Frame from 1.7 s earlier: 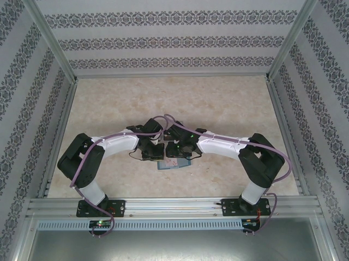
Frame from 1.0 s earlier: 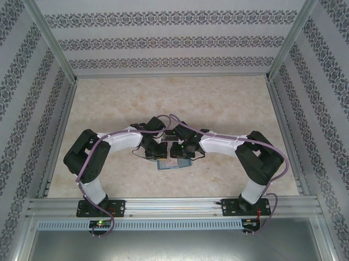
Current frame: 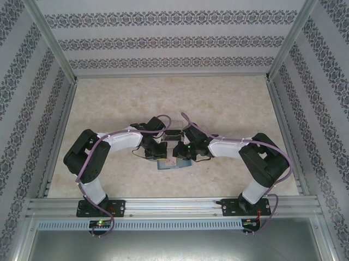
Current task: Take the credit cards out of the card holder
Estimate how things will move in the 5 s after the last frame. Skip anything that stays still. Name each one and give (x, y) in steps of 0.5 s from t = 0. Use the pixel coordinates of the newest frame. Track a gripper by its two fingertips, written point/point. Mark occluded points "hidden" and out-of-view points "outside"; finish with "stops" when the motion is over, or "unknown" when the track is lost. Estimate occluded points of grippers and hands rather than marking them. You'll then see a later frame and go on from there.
pale pink credit card: (171, 158) (174, 157) (178, 157) (178, 156) (177, 156) (180, 155) (180, 152) (179, 142) (178, 132) (176, 124) (173, 125)
robot's left gripper: (167, 158)/(167, 158) (166, 158)/(167, 158) (166, 158)/(166, 158) (166, 158)/(166, 158) (166, 158)/(166, 158) (165, 158)/(166, 158) (163, 157)/(163, 157) (161, 154)/(162, 154) (151, 158)/(151, 158) (147, 158)/(147, 158) (144, 159)/(144, 159)
robot's right gripper: (173, 156)/(175, 157) (176, 155)/(178, 156) (181, 154)/(183, 154) (179, 152)/(181, 152) (177, 155)/(179, 155) (179, 156)/(180, 156) (180, 155)/(181, 155) (181, 143)/(181, 143) (181, 132)/(181, 131) (175, 123)/(176, 122) (176, 126)/(176, 125)

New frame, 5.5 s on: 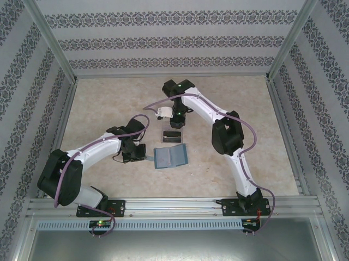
robot's left gripper: (143, 159)/(144, 159) (143, 159)/(144, 158) (143, 159)/(144, 159) (144, 159)/(145, 159) (150, 156)/(151, 156) (152, 158)/(153, 158) (150, 161)/(150, 161) stops
robot's right gripper: (176, 128)/(176, 125) (177, 121)/(177, 117) (178, 122)/(178, 118) (178, 120)/(179, 115) (178, 123)/(181, 120) (171, 142)/(174, 142) (158, 151)/(162, 151) (156, 158)/(160, 158) (157, 159)/(164, 158) (164, 158)/(175, 155) (174, 157)/(185, 153)

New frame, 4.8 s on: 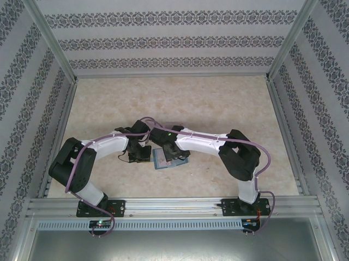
robot's left gripper: (150, 161)/(150, 161) (150, 161)/(150, 161) (155, 158)/(156, 158) (161, 157)/(162, 157) stops
robot's right gripper: (172, 157)/(183, 153) (176, 159)/(187, 155) (172, 157)/(182, 154) (166, 154)/(170, 154) (165, 157)/(168, 157) (165, 157)/(170, 156) (167, 157)/(173, 156) (167, 156)/(172, 156) (167, 156)/(171, 156) (169, 156)/(171, 156) (167, 153)/(168, 154)

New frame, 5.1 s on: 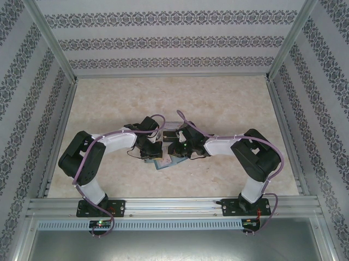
pale pink credit card: (165, 157) (164, 158) (163, 159) (164, 159) (165, 159) (168, 159) (168, 159) (168, 159) (170, 158) (172, 157) (181, 155)
robot's right gripper: (167, 153)/(168, 154) (168, 155)/(168, 155) (169, 157)/(170, 158) (163, 158)/(166, 158) (163, 158)/(169, 159) (167, 157)/(173, 157) (169, 158)/(175, 159) (170, 158)/(173, 159) (171, 157)/(172, 158) (175, 155)/(176, 156) (182, 154)/(183, 154)

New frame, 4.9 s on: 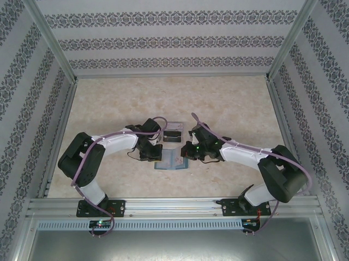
pale pink credit card: (179, 157) (185, 150) (189, 138) (180, 129) (175, 125) stops
robot's left gripper: (161, 160)/(162, 160) (158, 160)/(159, 160) (155, 157)/(156, 157) (154, 160)/(155, 160) (154, 161)/(155, 161) (154, 161)/(154, 161) (154, 162)/(154, 161) (154, 163)/(155, 163) stops
robot's right gripper: (181, 155)/(182, 155) (186, 148)/(186, 148) (187, 136)/(188, 136) (179, 125)/(179, 125) (174, 120)/(174, 120) (174, 126)/(174, 126) (175, 124)/(175, 120) (177, 119)/(179, 115) (173, 134)/(176, 133) (163, 153)/(165, 153) (159, 159)/(160, 159)

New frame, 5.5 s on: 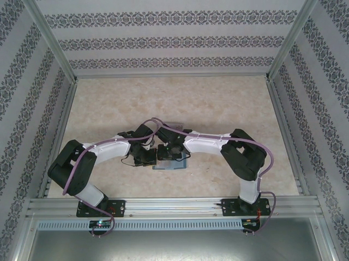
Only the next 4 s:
robot's right gripper: (160, 158)/(165, 158) (166, 158)/(176, 156) (173, 157)/(183, 154) (179, 160)/(189, 157) (183, 162)/(192, 160) (179, 159)/(188, 156) (166, 156)/(170, 156) (172, 160)/(175, 160) (172, 159)/(175, 159)

